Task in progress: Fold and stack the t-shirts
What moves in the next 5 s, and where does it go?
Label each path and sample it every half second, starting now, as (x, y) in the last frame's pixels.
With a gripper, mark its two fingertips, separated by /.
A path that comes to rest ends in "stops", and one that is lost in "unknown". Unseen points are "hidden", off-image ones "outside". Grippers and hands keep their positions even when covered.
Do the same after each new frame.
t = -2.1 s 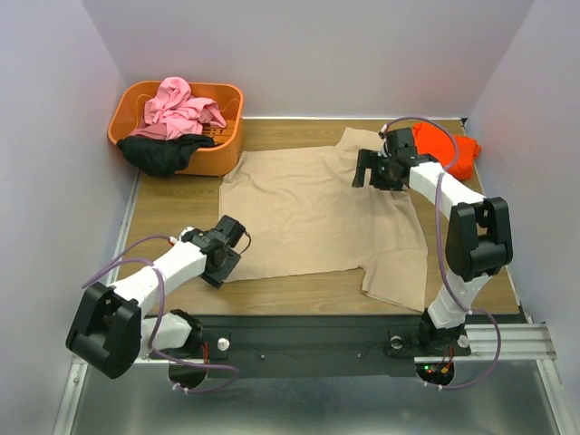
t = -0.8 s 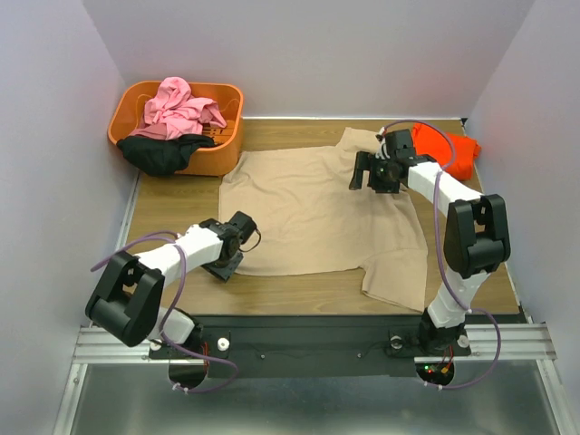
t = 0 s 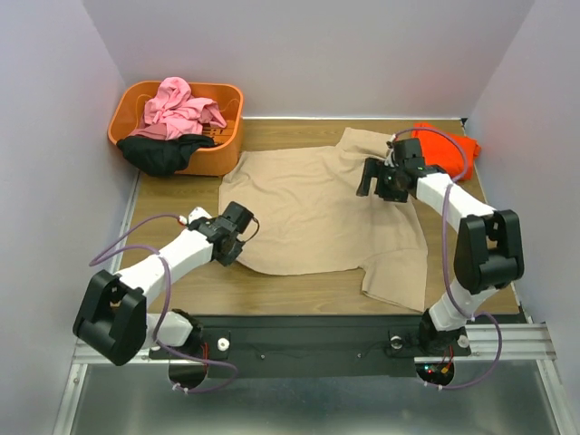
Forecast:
tan t-shirt: (326, 213) (327, 212) (329, 211) (331, 209) (328, 194) stops
robot's left gripper: (232, 255)/(232, 255) (238, 244)/(238, 244) (237, 234)/(237, 234) (235, 234)/(235, 234) (225, 229)/(225, 229) (230, 217)/(230, 217) (236, 215)/(236, 215) (240, 216)/(240, 216) (241, 216)/(241, 216) (239, 215)/(239, 215) (232, 215)/(232, 215)
robot's right gripper: (358, 193)/(384, 198) (393, 206)/(418, 218) (401, 202)/(422, 212) (412, 202)/(412, 203) (406, 181)/(407, 181) (405, 179)/(428, 189) (399, 241)/(421, 255) (401, 254)/(423, 269) (400, 260)/(416, 271) (408, 265)/(408, 265) (418, 245)/(418, 245)

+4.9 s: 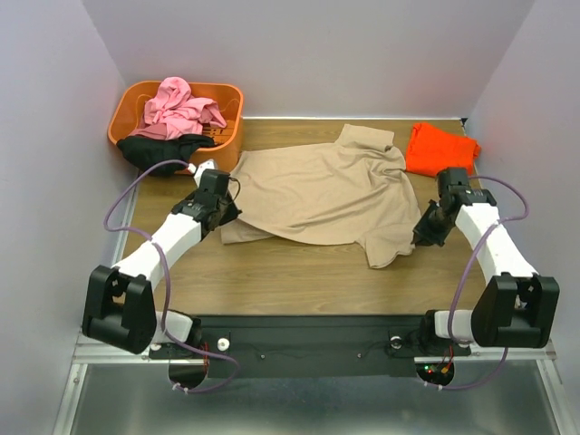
robot's left gripper: (234, 212)/(234, 212) (231, 223)/(231, 223) (227, 231)/(227, 231) (230, 229)/(230, 229) (232, 210)/(232, 210) (229, 198)/(229, 198) (225, 199)/(225, 199) (211, 201)/(236, 191) (235, 222)/(260, 214) (236, 228)/(260, 219) (235, 228)/(260, 218)
robot's right gripper: (415, 244)/(415, 244) (428, 244)/(428, 244) (422, 253)/(422, 253) (421, 242)/(421, 242) (412, 203)/(412, 203) (408, 182)/(408, 182) (403, 173)/(403, 173) (393, 163)/(412, 173) (418, 200)/(434, 211) (414, 210)/(427, 219) (414, 219)/(426, 226)

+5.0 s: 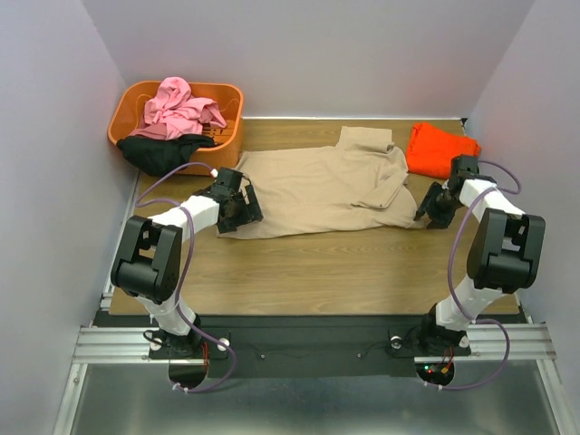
robot's left gripper: (235, 228)/(260, 218) (235, 228)/(260, 218) (233, 225)/(258, 215) (232, 222)/(256, 212) (229, 224)/(254, 214) (228, 225)/(253, 215) (228, 224)/(253, 214) (227, 225)/(252, 216) (224, 222)/(250, 214) (229, 206)/(255, 197) (234, 220)/(259, 210)
robot's right gripper: (414, 218)/(426, 226) (415, 222)/(420, 225) (437, 204)/(439, 205) (458, 199)/(475, 205) (427, 205)/(445, 213) (411, 227)/(424, 234) (422, 232)/(422, 232) (437, 221)/(437, 221) (431, 211)/(445, 216) (403, 203)/(413, 207) (411, 220)/(411, 220)

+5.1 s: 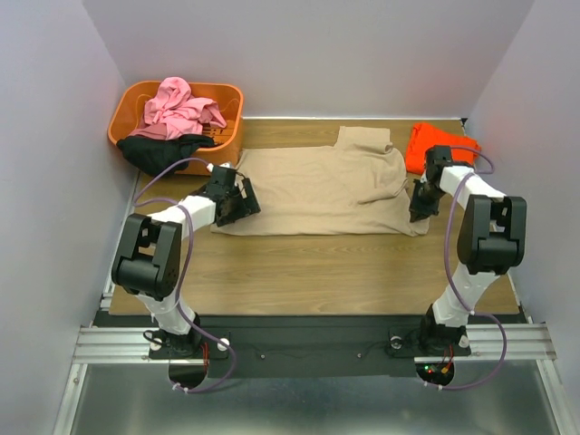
tan t-shirt: (323, 187) (323, 187) (320, 189) (320, 189) (320, 189) (330, 205) (333, 217) (333, 217) (333, 217) (333, 217) (331, 213)
robot's left gripper: (234, 220)/(259, 210) (233, 220)/(258, 211) (229, 228)/(254, 218) (223, 230)/(249, 220) (236, 222)/(261, 213) (240, 233)/(265, 226) (239, 253)/(265, 246) (256, 217)/(283, 213) (256, 218)/(282, 214) stops
robot's right gripper: (413, 221)/(413, 221) (422, 222)/(422, 222) (432, 219)/(440, 221) (403, 196)/(415, 199) (390, 215)/(401, 219) (395, 241)/(409, 251) (414, 239)/(429, 251) (390, 213)/(404, 221) (381, 218)/(393, 224) (377, 223)/(379, 224) (366, 208)/(366, 208)

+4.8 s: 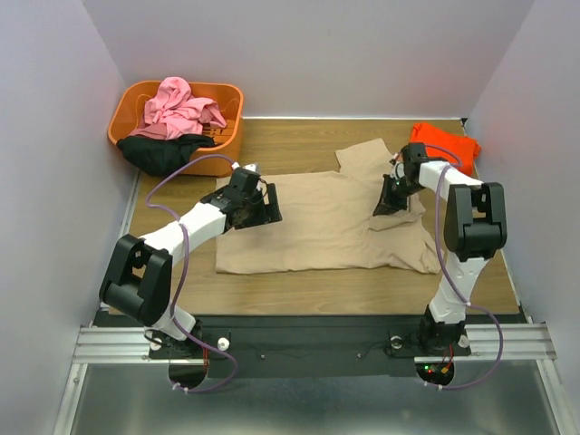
tan t-shirt: (333, 216) (329, 211) (329, 210) (329, 210) (329, 210) (333, 213) (336, 216) (340, 222) (341, 223) (341, 227) (339, 237)
robot's left gripper: (255, 223)/(281, 218) (254, 224)/(280, 219) (250, 233)/(277, 228) (252, 244)/(278, 241) (255, 241)/(281, 237) (254, 243)/(280, 239) (252, 253)/(277, 247) (251, 224)/(279, 218) (264, 222)/(290, 219) (262, 225)/(288, 221) (257, 235)/(283, 232)
robot's right gripper: (373, 215)/(373, 215) (354, 200)/(364, 203) (387, 179)/(406, 186) (430, 224)/(447, 235) (433, 232)/(447, 241) (436, 247)/(436, 247) (454, 257)/(454, 257) (450, 213)/(470, 227) (406, 199)/(425, 210) (405, 214)/(424, 224) (406, 227)/(425, 240)

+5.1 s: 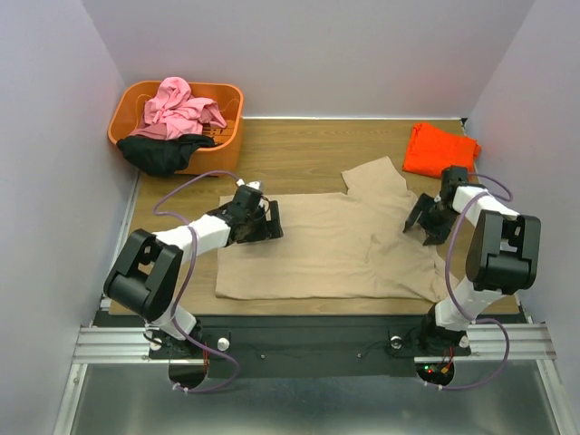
tan t-shirt: (338, 240) (335, 248) stops
robot's left gripper: (256, 238)/(282, 234) (248, 246)/(275, 241) (209, 211)/(236, 201) (212, 205)/(234, 197) (215, 203)/(232, 197) (212, 199)/(231, 193) (209, 208)/(229, 201) (209, 209)/(228, 201) (217, 212)/(235, 205) stops
robot's right gripper: (406, 232)/(425, 245) (407, 246)/(427, 258) (412, 186)/(431, 197) (401, 166)/(418, 177) (390, 152)/(405, 163) (380, 161)/(397, 170) (384, 167)/(392, 169) (380, 172)/(380, 172) (386, 158)/(386, 158) (386, 163)/(386, 163) (386, 169)/(386, 169)

